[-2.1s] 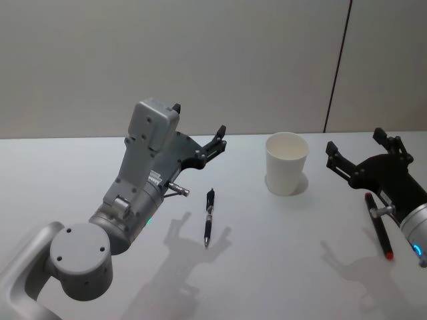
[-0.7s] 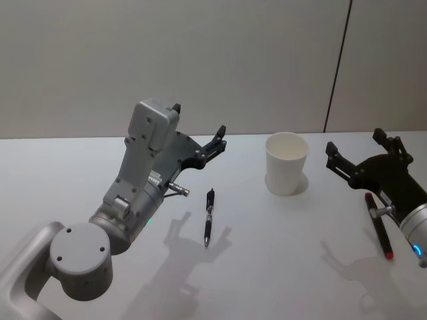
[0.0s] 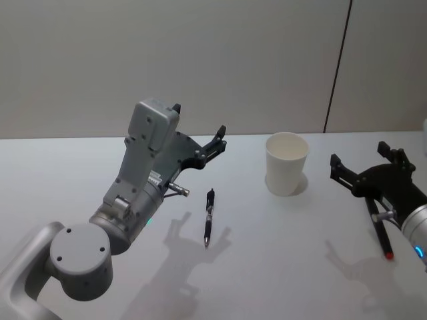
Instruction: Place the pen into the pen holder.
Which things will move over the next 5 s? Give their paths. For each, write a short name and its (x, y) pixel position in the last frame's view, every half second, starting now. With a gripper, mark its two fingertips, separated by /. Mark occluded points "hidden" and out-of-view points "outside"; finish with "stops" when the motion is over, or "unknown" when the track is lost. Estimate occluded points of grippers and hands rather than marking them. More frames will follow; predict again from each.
robot's right gripper: (332, 161)/(377, 147) (342, 172)/(386, 159) (349, 181)/(393, 170) (355, 190)/(398, 182) (358, 192)/(399, 186) (358, 189)/(398, 185) (358, 192)/(397, 189) (355, 195)/(393, 192) (352, 198)/(387, 195) (360, 202)/(378, 200) (367, 203)/(375, 202)

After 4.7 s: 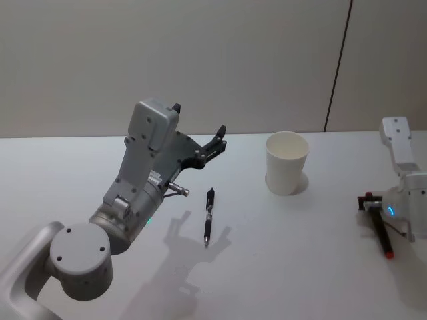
black marker with red ends: (379, 225) (380, 224) (378, 204) (376, 179) (364, 151) (348, 123) (323, 104) (301, 99) (291, 103) (290, 108) (284, 124)
robot's right gripper: (364, 203)/(376, 202) (367, 200)/(374, 200) (366, 180)/(373, 179) (363, 151)/(370, 150) (354, 121)/(362, 119) (338, 92)/(345, 90) (310, 73)/(318, 70) (289, 72)/(296, 69) (280, 77)/(287, 74) (279, 82)/(287, 80) (281, 88)/(288, 85)

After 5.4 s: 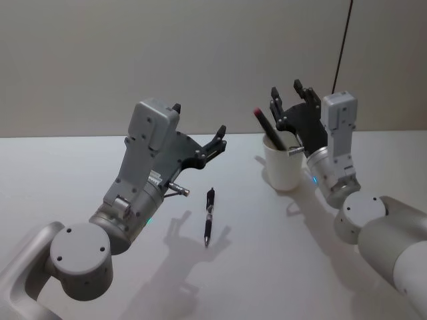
black marker with red ends: (276, 142) (278, 146) (279, 149) stops
robot's left gripper: (177, 112)/(220, 134) (177, 112)/(220, 134) (177, 112)/(220, 134) (177, 112)/(220, 134) (177, 112)/(220, 134) (177, 112)/(220, 134) (177, 112)/(220, 134) (177, 112)/(220, 134) (176, 113)/(218, 135) (165, 123)/(207, 143) (156, 146)/(198, 161)
robot's right gripper: (275, 91)/(294, 85) (267, 96)/(304, 84) (271, 97)/(308, 84) (283, 102)/(321, 89) (309, 111)/(348, 97) (336, 123)/(377, 110) (360, 137)/(402, 124) (376, 150)/(418, 137) (381, 156)/(423, 142) stops

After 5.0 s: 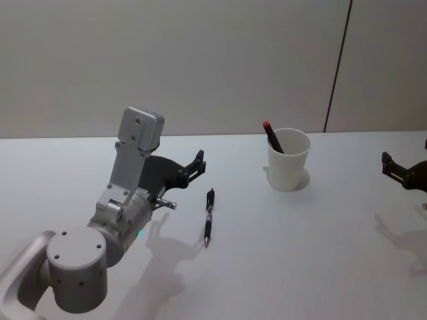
robot's left gripper: (156, 146)/(198, 161) (158, 170)/(198, 179) (167, 186)/(205, 195) (176, 196)/(212, 207) (178, 203)/(213, 215) (176, 205)/(211, 216) (177, 204)/(212, 215) (180, 208)/(215, 219) (184, 213)/(219, 226) (187, 216)/(222, 229) (190, 217)/(224, 228)

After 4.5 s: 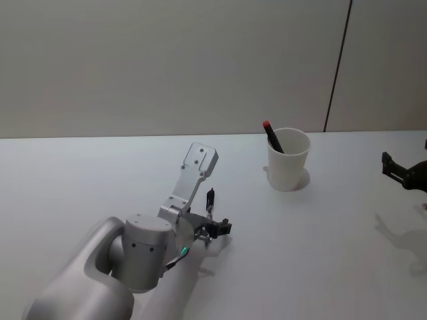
black and silver ballpoint pen: (209, 217) (211, 216) (213, 216) (215, 215) (211, 210) (208, 187) (212, 163) (227, 144) (246, 139) (268, 143) (292, 153)
robot's left gripper: (187, 216)/(222, 229) (190, 217)/(224, 228) (198, 225)/(216, 231) (203, 230)/(209, 232) (200, 228)/(205, 230) (195, 206)/(200, 208) (196, 184)/(202, 186) (211, 167)/(216, 170) (226, 162)/(231, 166) (248, 167)/(253, 172) (270, 174)/(274, 179)

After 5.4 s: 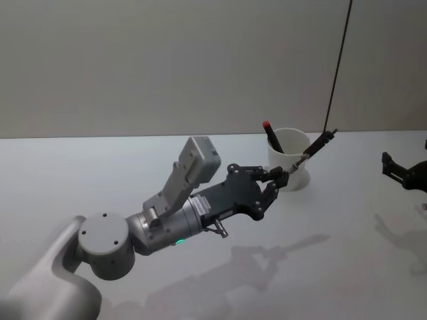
black and silver ballpoint pen: (304, 158) (317, 159) (328, 161) (334, 163) (338, 162) stops
robot's left gripper: (280, 176)/(284, 182) (290, 178)/(293, 184) (299, 179)/(303, 185) (307, 179)/(310, 185) stops
robot's right gripper: (383, 158)/(426, 144) (383, 158)/(426, 144) (383, 158)/(426, 144) (383, 158)/(426, 144) (382, 158)/(424, 144) (387, 160)/outside (391, 169)/outside (392, 180)/(421, 168) (383, 186)/(404, 174) (365, 179)/(382, 169) (354, 165)/(371, 158)

